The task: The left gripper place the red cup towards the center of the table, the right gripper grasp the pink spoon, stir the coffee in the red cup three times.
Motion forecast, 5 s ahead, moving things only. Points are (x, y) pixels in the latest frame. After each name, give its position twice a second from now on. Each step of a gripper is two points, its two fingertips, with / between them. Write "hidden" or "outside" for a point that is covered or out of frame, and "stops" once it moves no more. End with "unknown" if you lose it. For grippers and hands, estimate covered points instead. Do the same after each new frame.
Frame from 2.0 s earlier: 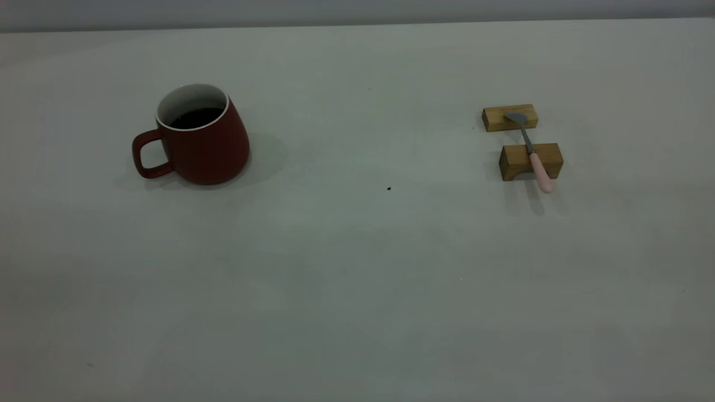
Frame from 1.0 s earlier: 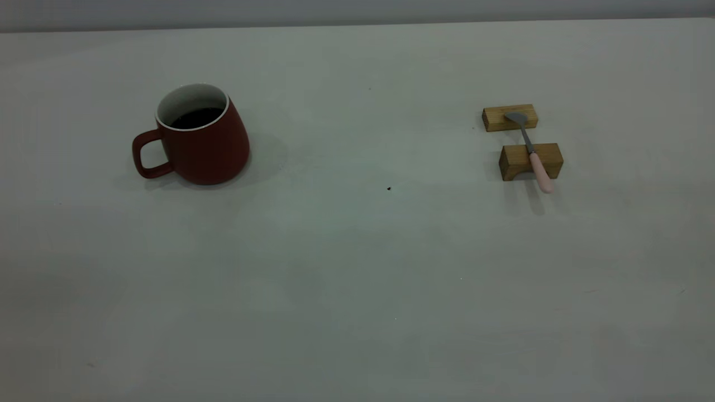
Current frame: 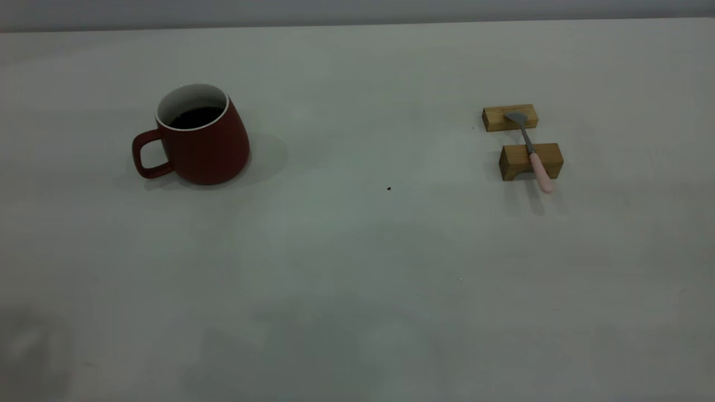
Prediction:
red cup: (198, 135) (198, 135) (198, 135) (210, 134) (231, 132) (314, 131) (340, 133) stops
robot's left gripper: outside outside/(13, 61) (83, 80)/(111, 101) (130, 111)/(123, 142) (184, 115)/(176, 146) (279, 112)/(275, 145) (271, 93)/(270, 127) outside outside outside outside

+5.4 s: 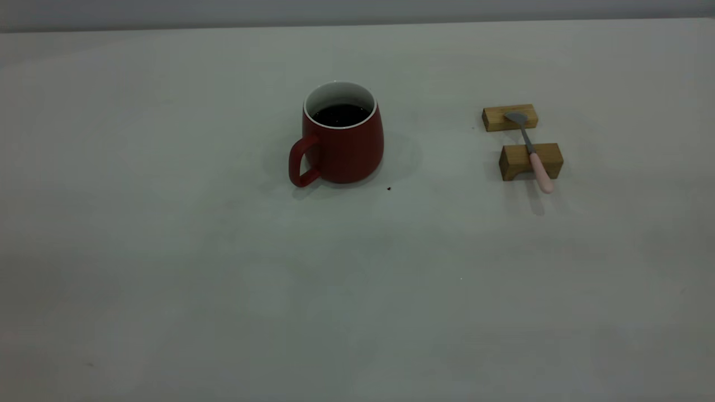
pink-handled spoon: (532, 153) (532, 153) (532, 153) (532, 153) (532, 153) (532, 153) (532, 153) (525, 93) (415, 28) (350, 9) (341, 47)
robot's right gripper: outside outside outside (544, 120)/(598, 119) (526, 141)/(575, 137) (524, 178)/(572, 174) (527, 195)/(560, 192) (530, 141)/(539, 142) (327, 13)/(333, 26) outside (294, 15)/(294, 24)

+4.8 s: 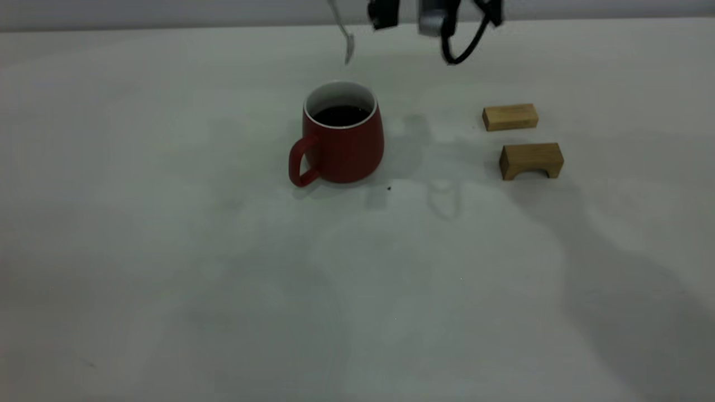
pink-handled spoon: (337, 16) (343, 79) (327, 106) (357, 104) (320, 93) (329, 108) (334, 91) (335, 97) (321, 119) stops
robot's right gripper: outside (308, 47)/(307, 55) (282, 70)/(282, 78) (322, 75)/(321, 82) (289, 55)/(289, 63) (286, 82)/(285, 90) (306, 53)/(305, 61) (306, 48)/(304, 62) (301, 70)/(315, 112) (428, 69)/(465, 84) outside

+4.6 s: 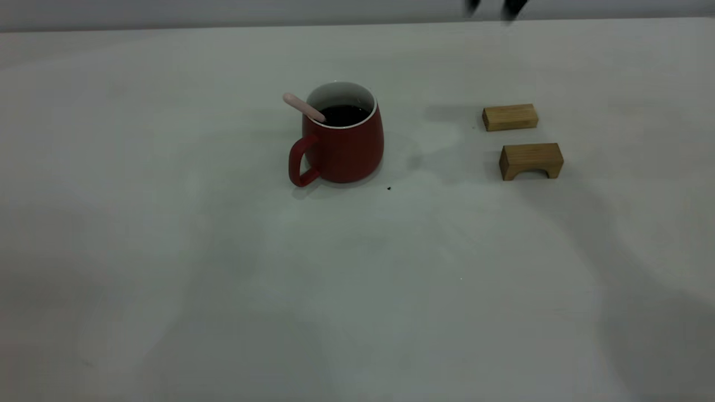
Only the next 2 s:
robot's right gripper: (468, 5)/(504, 14) outside outside outside outside

